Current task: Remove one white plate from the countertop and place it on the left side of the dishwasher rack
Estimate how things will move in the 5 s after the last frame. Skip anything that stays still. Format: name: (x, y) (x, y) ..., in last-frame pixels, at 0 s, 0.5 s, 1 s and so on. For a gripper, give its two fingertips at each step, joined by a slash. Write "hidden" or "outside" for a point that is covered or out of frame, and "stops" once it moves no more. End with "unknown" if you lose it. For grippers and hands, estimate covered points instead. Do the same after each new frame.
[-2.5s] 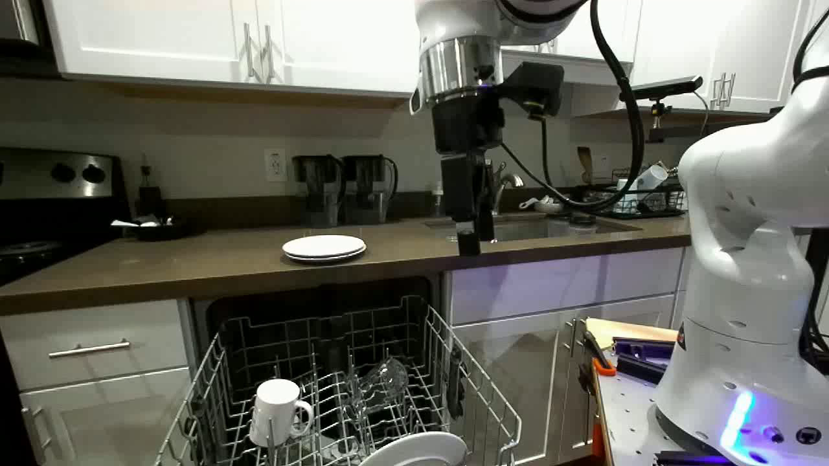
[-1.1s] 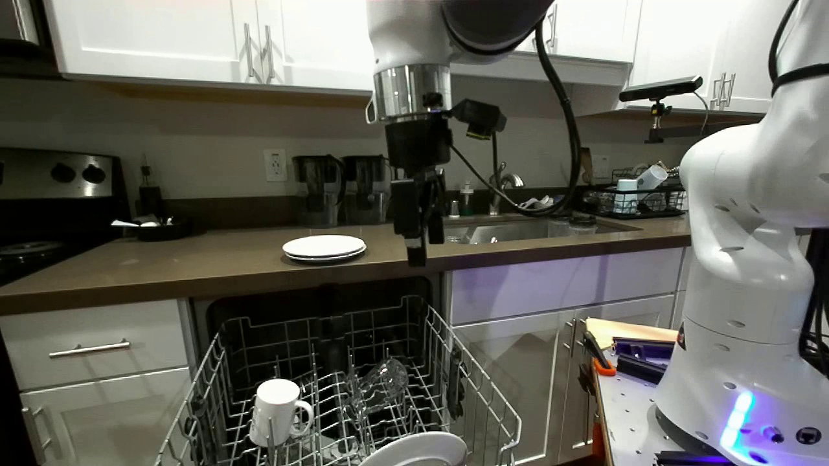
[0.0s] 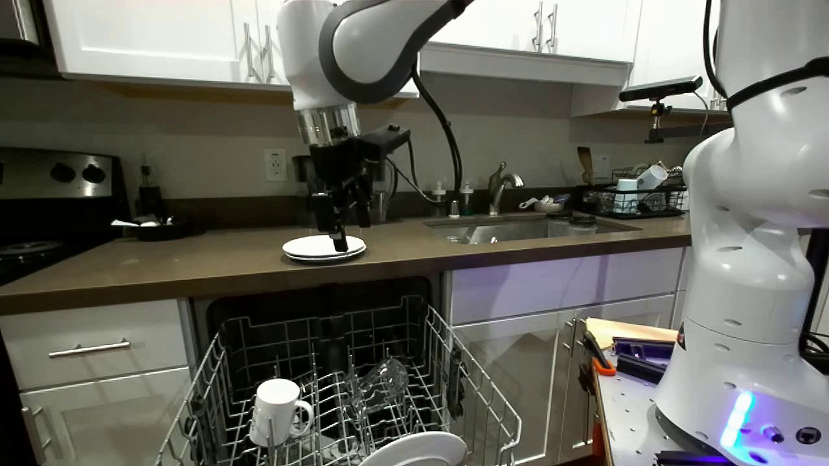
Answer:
gripper: (365, 228)/(343, 250) (346, 231)/(325, 255) (340, 235)/(320, 260) (338, 235)/(318, 259) (325, 231)/(304, 256) (319, 234)/(298, 260) (316, 237)/(296, 264) (315, 237)/(295, 264) (318, 230)/(299, 258) (325, 238)/(310, 266) (320, 250)/(310, 270)

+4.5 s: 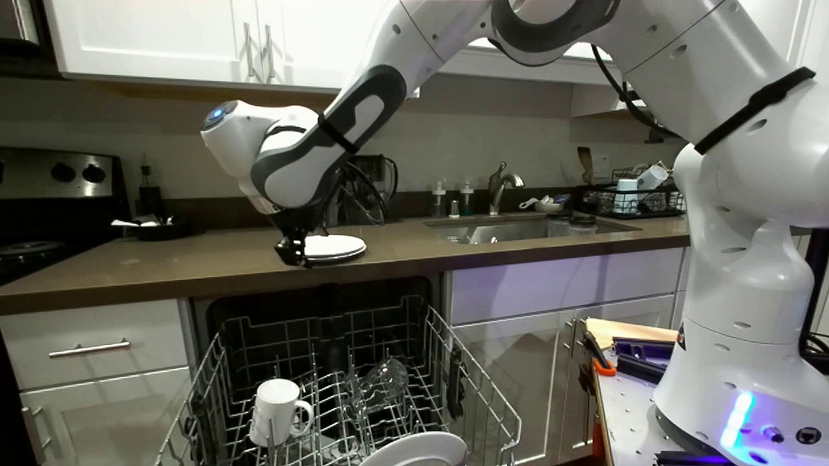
gripper: (325, 236)/(309, 265) (320, 250)/(310, 271) (315, 239)/(304, 262) (313, 247)/(309, 256) (312, 253)/(310, 256) (308, 253)/(308, 255) (301, 253)/(300, 255) (300, 250)/(299, 251) (295, 252)/(295, 254) (292, 253)/(290, 257) (295, 244)/(286, 265)

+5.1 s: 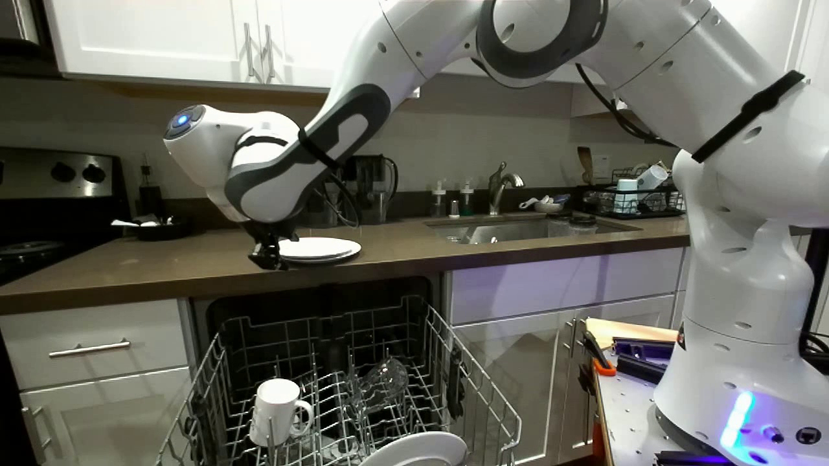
white plate: (319, 249) (319, 249) (319, 249) (319, 249) (315, 246) (310, 244) (309, 243) (310, 243) (314, 240) (318, 236) (320, 231)
gripper: (295, 242)/(285, 267) (294, 250)/(289, 264) (290, 249)/(284, 267) (289, 252)/(285, 264) (290, 252)/(288, 258) (289, 246)/(288, 249) (289, 244)/(288, 248) (289, 243)/(288, 245) (290, 243)/(289, 246) (294, 238)/(294, 241) (296, 233)/(295, 236)

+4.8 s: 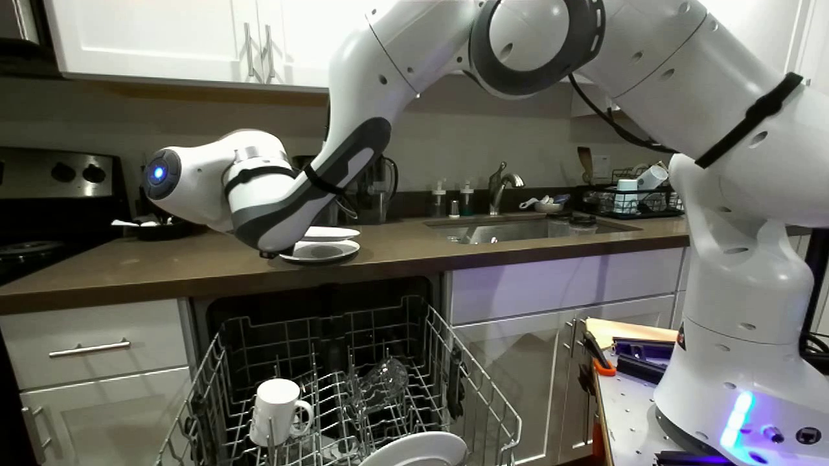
white plate: (319, 233) (324, 229) (338, 234) (353, 238) (361, 246) (367, 261) (385, 294) (392, 330) (392, 349) (395, 367) (402, 386)
gripper: (295, 236)/(295, 238) (297, 231)/(297, 233) (312, 240)/(312, 243) (337, 245)/(337, 249) (337, 236)/(336, 239) (350, 244)/(349, 247) (370, 277)/(370, 280) (377, 312)/(377, 314) (372, 327)/(372, 328) (377, 344)/(377, 345) (383, 361)/(383, 363)

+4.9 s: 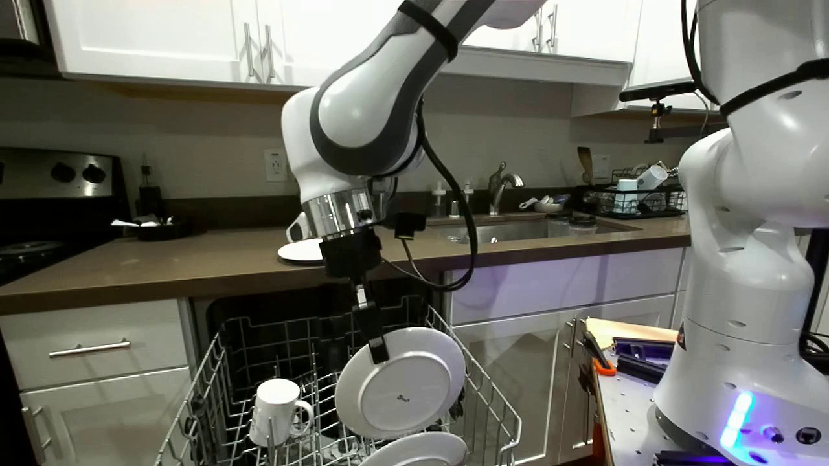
white plate: (400, 383) (412, 400) (413, 401) (411, 406) (409, 411) (407, 414) (403, 414) (399, 413) (399, 413) (400, 421) (399, 430)
gripper: (382, 358)/(382, 360) (392, 376)/(392, 378) (393, 377)/(393, 379) (389, 374)/(389, 376) (388, 386)/(388, 388) (385, 393)/(385, 394) (385, 398)/(385, 400) (381, 389)/(381, 391) (380, 390)/(381, 392) (382, 400)/(383, 402) (381, 411)/(381, 413)

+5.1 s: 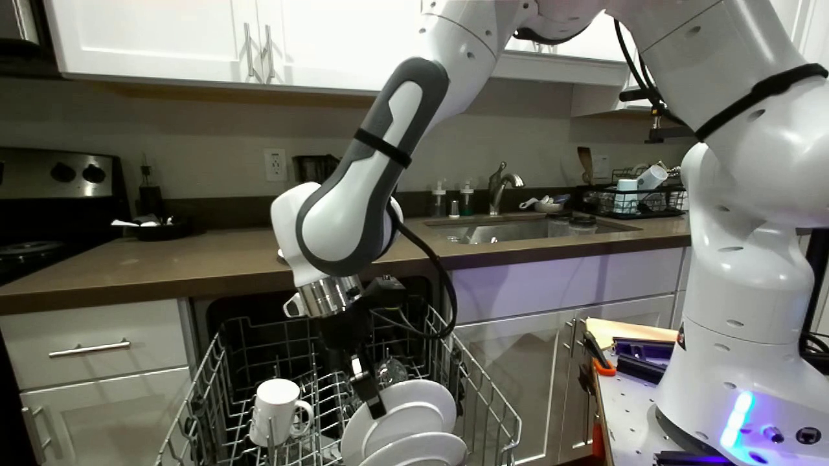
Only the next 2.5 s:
white plate: (399, 432) (396, 441) (394, 449) (399, 459) stops
gripper: (380, 412)/(380, 414) (378, 422)/(378, 424) (377, 431)/(377, 433) (375, 425)/(376, 436) (359, 389)/(362, 415) (361, 344)/(365, 372)

